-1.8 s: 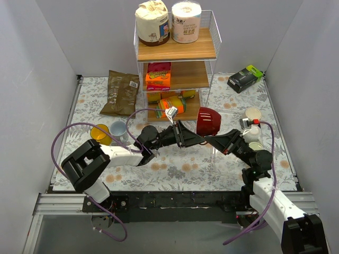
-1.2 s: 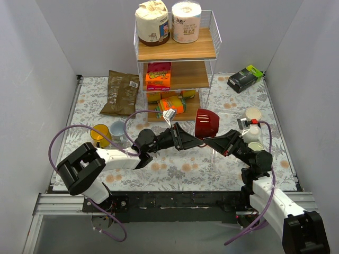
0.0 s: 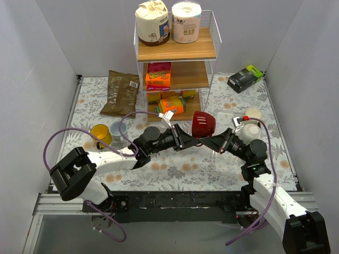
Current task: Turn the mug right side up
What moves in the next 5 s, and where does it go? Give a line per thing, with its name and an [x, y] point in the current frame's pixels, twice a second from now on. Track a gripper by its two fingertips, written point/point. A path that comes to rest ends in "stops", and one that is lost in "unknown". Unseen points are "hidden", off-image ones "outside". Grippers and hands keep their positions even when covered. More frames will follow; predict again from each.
dark red mug: [203, 125] [198, 125] [181, 126] [156, 126] [144, 131] [141, 132] stops
robot's left gripper: [199, 141]/[200, 140] [191, 137]/[193, 137] [176, 136]/[179, 136] [149, 136]/[153, 136] [140, 139]/[144, 138] [139, 144]/[142, 143] [139, 144]/[144, 143] [135, 140]/[152, 135] [143, 128]/[161, 125] [151, 133]/[169, 132] [160, 127]/[179, 127]
robot's right gripper: [200, 139]/[200, 140] [199, 141]/[199, 143] [198, 145]/[199, 148] [198, 146]/[200, 149] [198, 146]/[200, 149] [197, 147]/[200, 150] [198, 148]/[201, 151] [206, 139]/[214, 144] [247, 132]/[262, 138] [269, 147]/[278, 160] [261, 148]/[266, 161]

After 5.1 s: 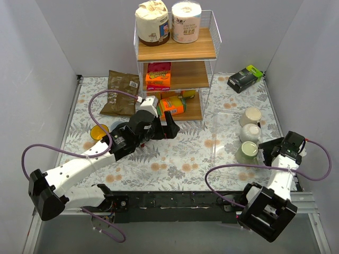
light green mug: [247, 153] [244, 153] [242, 153] [242, 153] [242, 153] [238, 153] [231, 152] [229, 152] [229, 151] [231, 150] [231, 149]
robot's left gripper: [160, 128]/[179, 128] [158, 128]/[176, 126] [160, 124]/[178, 122] [157, 128]/[174, 127] [154, 126]/[171, 128] stops
robot's right gripper: [260, 148]/[264, 160] [254, 144]/[258, 155] [248, 131]/[257, 141] [237, 132]/[249, 138] [246, 142]/[260, 149] [236, 146]/[247, 155] [229, 146]/[239, 155] [225, 151]/[235, 157] [223, 157]/[231, 160] [227, 159]/[231, 160] [229, 158]/[231, 158]

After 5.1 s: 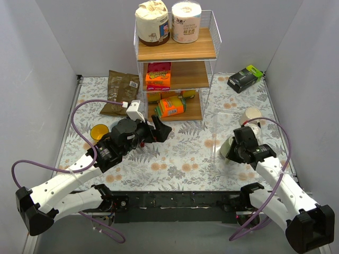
light green mug: [231, 148] [213, 124] [198, 110] [189, 110] [187, 109] [184, 110] [181, 111] [179, 113] [180, 119] [176, 123] [169, 126]
robot's left gripper: [153, 127]/[171, 128] [170, 129]/[183, 133] [186, 135]/[194, 137] [185, 132]/[192, 131] [181, 129]/[187, 127] [182, 128]/[186, 127] [182, 128]/[183, 127] [179, 130]/[181, 129] [175, 131]/[177, 131] [170, 130]/[172, 130] [165, 130]/[167, 130]
robot's right gripper: [227, 156]/[229, 157] [210, 132]/[212, 133] [196, 119]/[197, 119] [189, 120]/[189, 120] [189, 117]/[189, 118] [183, 123]/[183, 123] [182, 123]/[182, 123] [179, 125]/[179, 125] [177, 132]/[180, 134] [181, 138]/[184, 141] [187, 141]/[193, 144]

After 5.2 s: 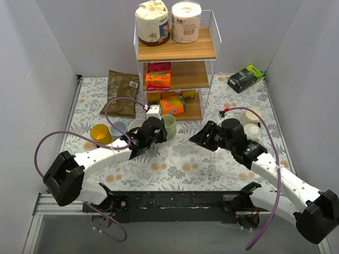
round white speckled mug: [251, 134] [251, 134] hidden [251, 134] hidden [251, 134] [250, 133] [249, 132] [242, 126] [235, 119] [229, 112]
robot's left gripper: [163, 132]/[166, 132] [158, 135]/[161, 135] [158, 134]/[164, 135] [152, 132]/[167, 131] [151, 126]/[167, 126] [150, 127]/[166, 127] [148, 127]/[165, 127] [148, 126]/[164, 126] [147, 127]/[164, 127] [149, 127]/[165, 127] [165, 129]/[181, 133]
robot's right gripper: [191, 139]/[196, 142] [202, 138]/[208, 142] [215, 127]/[225, 131] [234, 129]/[249, 132] [253, 137]/[270, 138] [250, 139]/[264, 137] [252, 140]/[260, 139] [252, 140]/[257, 139] [252, 139]/[253, 139] [241, 131]/[242, 131] [234, 121]/[235, 121]

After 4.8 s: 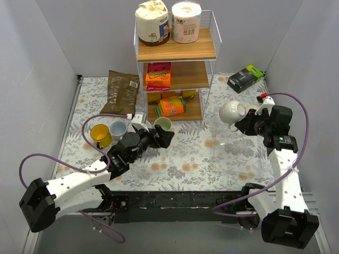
round white speckled mug: [232, 113] [222, 111] [207, 115] [198, 116] [200, 114] [199, 118] [191, 122] [184, 127] [184, 128] [186, 127] [187, 126]
robot's left gripper: [158, 130]/[174, 132] [180, 128]/[193, 134] [194, 126]/[203, 132] [195, 128]/[202, 132] [197, 130]/[199, 130] [195, 132]/[197, 133] [185, 133]/[187, 133] [177, 136]/[180, 137] [178, 139]/[181, 140] [179, 136]/[186, 137] [175, 130]/[191, 133]
robot's right gripper: [237, 123]/[238, 123] [225, 124]/[226, 124] [211, 128]/[211, 128] [202, 129]/[202, 129] [201, 128]/[202, 128] [201, 131]/[202, 131] [204, 131]/[208, 133] [209, 132]/[216, 135] [213, 132]/[221, 135] [213, 132]/[222, 134] [222, 126]/[234, 128]

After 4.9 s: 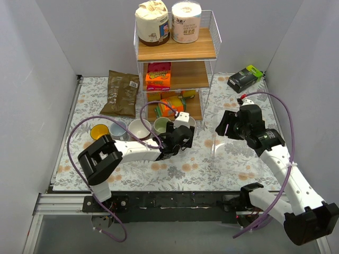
cream mug with black handle: hidden hidden [251, 117] [251, 117] [250, 116] [251, 114] [249, 105] [235, 101] [229, 99] [226, 99] [226, 100]
robot's left gripper: [175, 133]/[189, 136] [174, 121]/[193, 125] [171, 125]/[190, 129] [169, 127]/[188, 131] [168, 126]/[186, 131] [168, 126]/[186, 131] [173, 130]/[190, 135] [185, 130]/[200, 139] [201, 122]/[213, 132] [217, 116]/[223, 123] [220, 115]/[224, 121]
robot's right gripper: [217, 129]/[228, 131] [251, 123]/[266, 124] [259, 120]/[271, 121] [251, 123]/[262, 124] [253, 124]/[257, 125] [254, 124]/[254, 124] [251, 117]/[251, 117] [235, 115]/[235, 115] [226, 114]/[226, 114] [225, 115]/[225, 115] [224, 117]/[224, 117]

